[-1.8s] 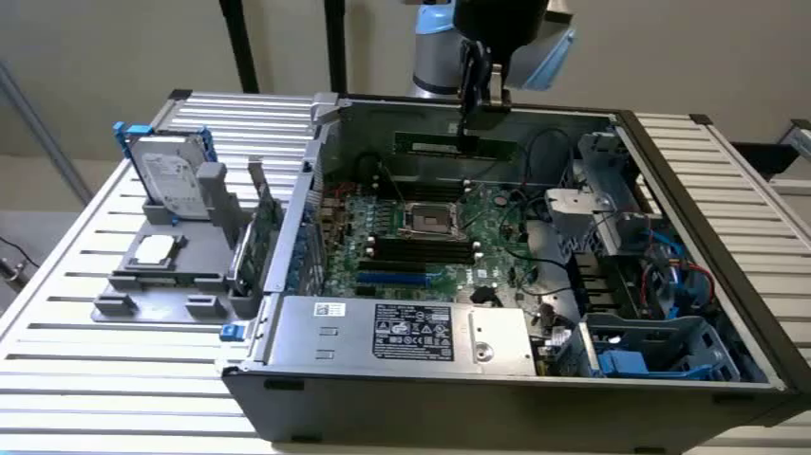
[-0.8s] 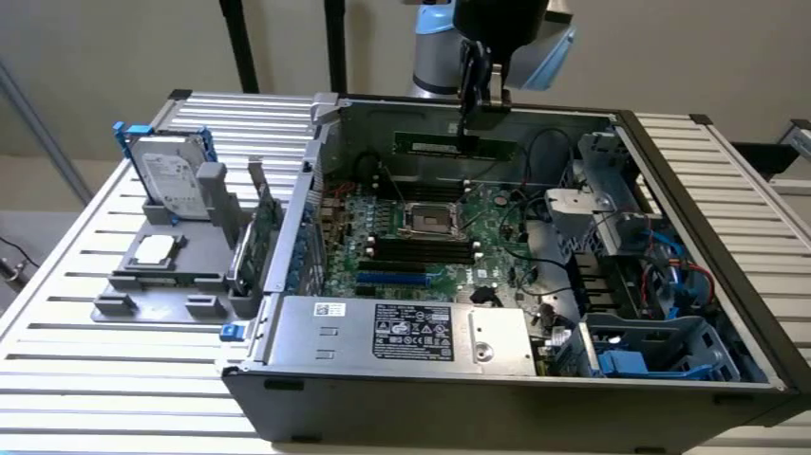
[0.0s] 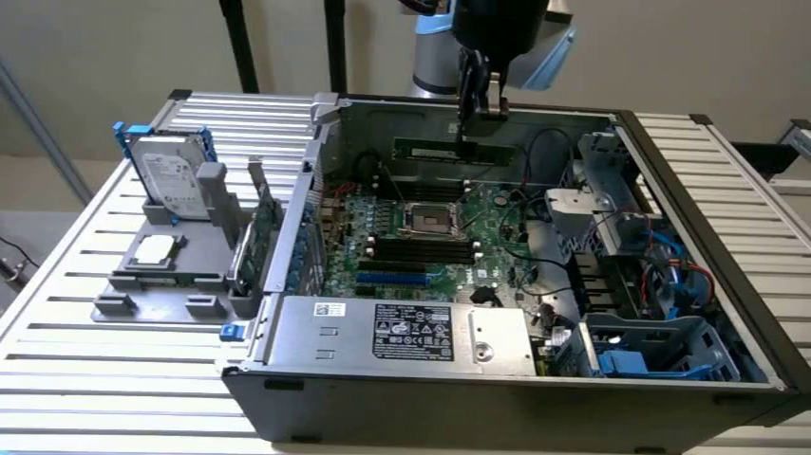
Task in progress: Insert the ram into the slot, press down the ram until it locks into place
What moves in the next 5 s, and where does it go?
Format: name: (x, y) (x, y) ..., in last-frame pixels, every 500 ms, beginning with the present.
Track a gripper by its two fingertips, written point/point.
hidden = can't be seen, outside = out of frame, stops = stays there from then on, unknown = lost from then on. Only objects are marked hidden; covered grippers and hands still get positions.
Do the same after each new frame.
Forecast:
green RAM stick: (452, 153) (451, 158) (449, 165) (445, 172) (441, 177) (438, 184) (436, 191) (434, 197) (432, 202) (430, 207) (427, 213)
black robot gripper: (465, 159)/(465, 153) (463, 165)/(463, 158) (461, 171)/(461, 164) (458, 177)/(458, 170) (453, 182)/(453, 176) (450, 189)/(450, 183) (448, 195)/(448, 189) (446, 201)/(446, 194) (444, 206)/(444, 200) (441, 211)/(441, 205) (438, 216)/(438, 210)

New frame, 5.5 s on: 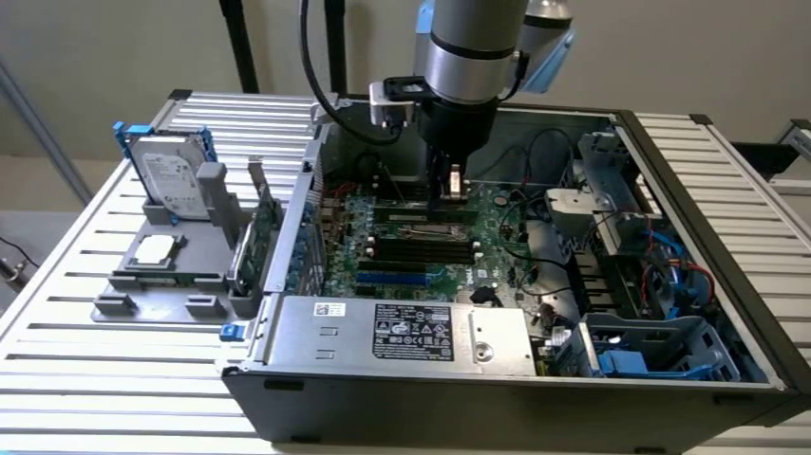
green RAM stick: (424, 217) (424, 222) (424, 227) (424, 231) (424, 234) (424, 237) (424, 239) stops
black robot gripper: (436, 221)/(436, 215) (436, 226)/(436, 220) (435, 231)/(435, 225) (435, 235)/(435, 229) (436, 238)/(436, 232) (436, 241)/(436, 234) (436, 243)/(436, 237) stops

